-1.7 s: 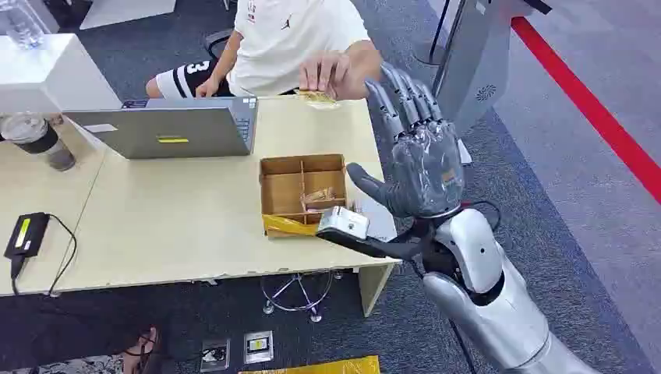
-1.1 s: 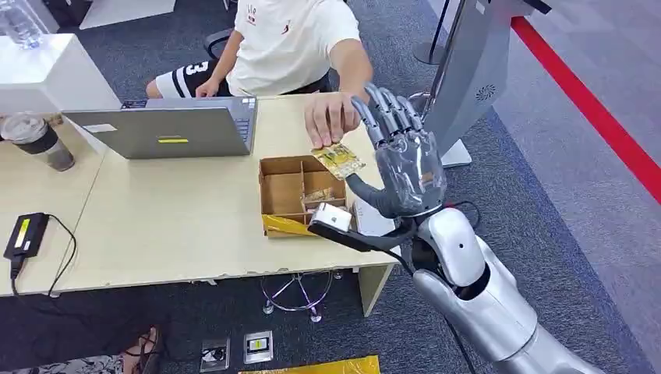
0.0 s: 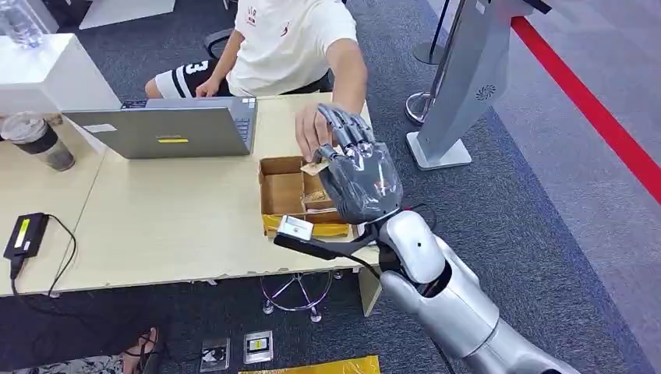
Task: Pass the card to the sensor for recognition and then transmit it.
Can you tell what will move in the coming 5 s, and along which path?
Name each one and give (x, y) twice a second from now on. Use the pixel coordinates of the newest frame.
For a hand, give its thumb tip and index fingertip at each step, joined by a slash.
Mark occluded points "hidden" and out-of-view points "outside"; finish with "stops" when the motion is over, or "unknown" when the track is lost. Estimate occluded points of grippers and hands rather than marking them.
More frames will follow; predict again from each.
yellow card: (318, 166) (340, 175) (364, 185) (391, 203) (388, 214) (363, 221) (359, 221) (356, 220) (355, 215) stops
robot hand: (324, 173)/(318, 156) (346, 180)/(341, 168) (369, 189)/(366, 180) (394, 208)/(397, 199) (390, 218)/(391, 210) (365, 227)/(364, 220) (363, 226)/(361, 219) (361, 224)/(359, 217) (362, 217)/(360, 209) stops
human hand on the right: (312, 153)/(308, 159) (293, 120)/(293, 128) (276, 94)/(280, 104) (273, 112)/(277, 120) (272, 113)/(276, 122) (272, 114)/(275, 122) (272, 115)/(272, 123) (275, 122)/(274, 130) (285, 150)/(290, 150) (270, 142)/(262, 132) (310, 155)/(303, 159)

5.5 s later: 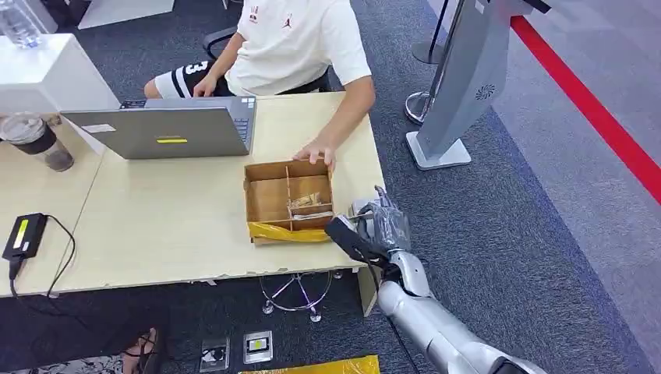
yellow card: (356, 217) (378, 211) (400, 206) (389, 219) (379, 209) (371, 173) (353, 118) (333, 119) (321, 117) (277, 91) (238, 76)
robot hand: (362, 220)/(360, 213) (382, 216)/(381, 208) (402, 212)/(401, 202) (391, 223)/(387, 216) (383, 212)/(378, 203) (376, 176)/(373, 163) (358, 123)/(356, 105) (342, 121)/(339, 103) (342, 133)/(343, 100) (329, 155)/(338, 90) (308, 188)/(316, 113)
human hand on the right: (294, 157)/(312, 162) (295, 158)/(312, 162) (295, 158)/(313, 162) (301, 159)/(320, 164) (300, 158)/(316, 162) (299, 157)/(309, 158) (301, 142)/(312, 153) (311, 115)/(313, 135) (315, 112)/(305, 124) (275, 88)/(272, 99) (237, 76)/(242, 87)

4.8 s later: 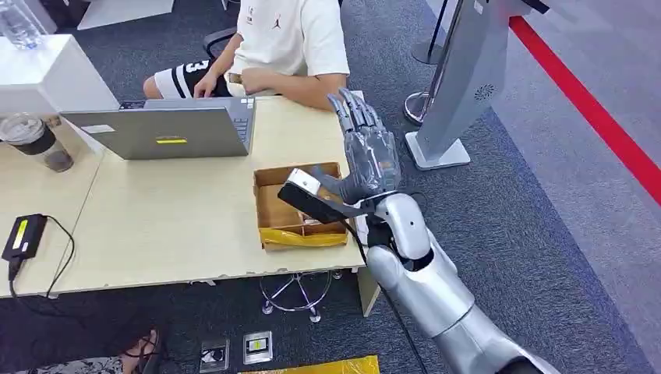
robot hand: (314, 170)/(330, 96) (299, 215)/(295, 138) (292, 245)/(276, 183) (293, 258)/(268, 206) (298, 257)/(276, 206) (311, 244)/(295, 194) (311, 237)/(298, 194) (311, 230)/(300, 198) (310, 224)/(303, 209) (313, 220)/(311, 208) (316, 218)/(319, 207)

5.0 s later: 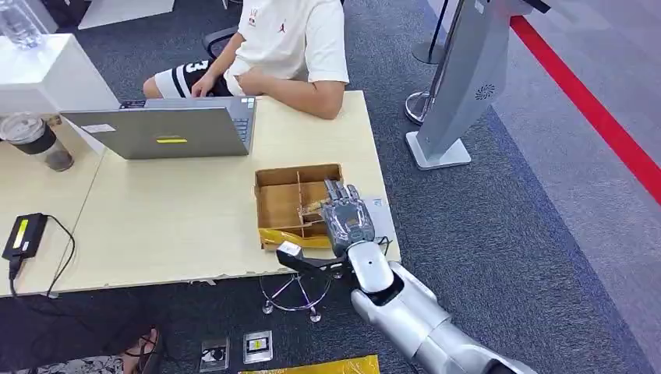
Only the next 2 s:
clear-wrapped snack packet: (315, 211) (316, 211) (308, 203) (273, 159) (254, 144)
robot hand: (316, 218)/(319, 207) (316, 218)/(319, 207) (310, 211)/(313, 198) (287, 172)/(285, 153) (259, 153)/(249, 130)
human hand on the left: (205, 95)/(196, 97) (212, 83)/(205, 89) (229, 56)/(228, 63) (229, 68)/(232, 73) (229, 70)/(232, 76)
human hand on the right: (234, 75)/(241, 86) (235, 66)/(236, 77) (251, 55)/(236, 69) (290, 67)/(259, 91) (267, 110)/(242, 134)

